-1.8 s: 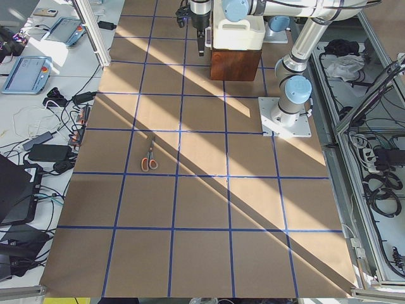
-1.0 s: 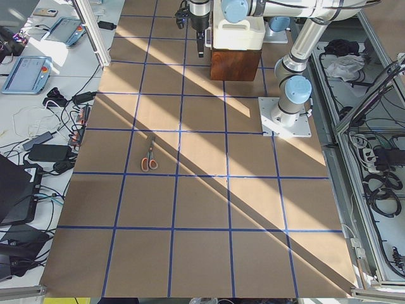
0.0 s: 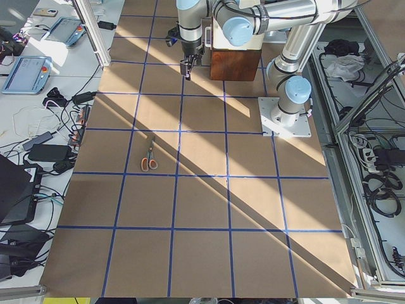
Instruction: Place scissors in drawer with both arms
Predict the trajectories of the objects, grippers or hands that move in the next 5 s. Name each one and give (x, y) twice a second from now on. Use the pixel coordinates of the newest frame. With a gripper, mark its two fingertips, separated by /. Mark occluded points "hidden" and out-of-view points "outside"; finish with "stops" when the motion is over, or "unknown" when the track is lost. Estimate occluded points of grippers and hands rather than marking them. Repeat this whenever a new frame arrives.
orange-handled scissors: (150, 157) (150, 157) (150, 157) (150, 157) (150, 157) (150, 157) (150, 157) (150, 157) (150, 157) (151, 158) (151, 144)
wooden drawer with white handle: (227, 43) (227, 43) (227, 43) (227, 43) (227, 43) (227, 43) (227, 43) (225, 43) (220, 43) (215, 43) (211, 43)
robot's left gripper: (187, 82)/(198, 70) (169, 106)/(187, 98) (158, 124)/(178, 120) (152, 137)/(171, 135) (146, 146)/(164, 145) (144, 152)/(161, 151) (143, 154)/(160, 153) (145, 155)/(161, 154) (146, 155)/(160, 155) (149, 155)/(156, 155) (146, 148)/(152, 149)
robot's right gripper: (203, 20)/(189, 17) (197, 27)/(183, 30) (205, 29)/(192, 36) (207, 32)/(194, 39) (208, 35)/(196, 42) (210, 37)/(198, 44) (210, 39)/(199, 45) (208, 40)/(199, 45) (203, 39)/(193, 44) (197, 40)/(187, 44) (191, 39)/(182, 43)

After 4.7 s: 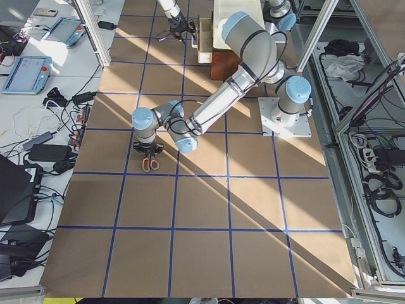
orange-handled scissors: (151, 158) (151, 138) (151, 118) (152, 105) (154, 96) (156, 86) (158, 76) (161, 65) (169, 56) (178, 48) (187, 41)
wooden drawer with white handle: (214, 43) (209, 43) (204, 43) (200, 43) (197, 43) (196, 43) stops
robot's left gripper: (148, 154)/(155, 154) (145, 143)/(152, 143) (148, 119)/(154, 120) (151, 103)/(157, 103) (152, 97)/(159, 97) (154, 90)/(161, 91) (157, 77)/(163, 78) (160, 66)/(166, 68) (167, 55)/(173, 57) (177, 45)/(183, 46) (188, 38)/(193, 39)
robot's right gripper: (195, 40)/(185, 44) (189, 39)/(180, 43) (184, 41)/(176, 44) (180, 41)/(172, 44) (178, 41)/(170, 44) (177, 41)/(169, 44) (176, 41)/(168, 44) (176, 35)/(163, 38) (181, 17)/(166, 17) (195, 2)/outside outside

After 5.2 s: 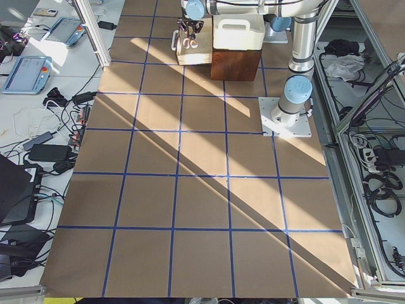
orange-handled scissors: (190, 38) (192, 42) (193, 46) stops
robot's left gripper: (190, 38)/(195, 39) (193, 40)/(198, 40) (193, 41)/(198, 42) (191, 40)/(199, 41) (185, 32)/(199, 31) (179, 30)/(191, 22) (174, 41)/(181, 30) (176, 51)/(180, 39) (181, 56)/(183, 43) (187, 57)/(189, 44) (189, 56)/(190, 43)

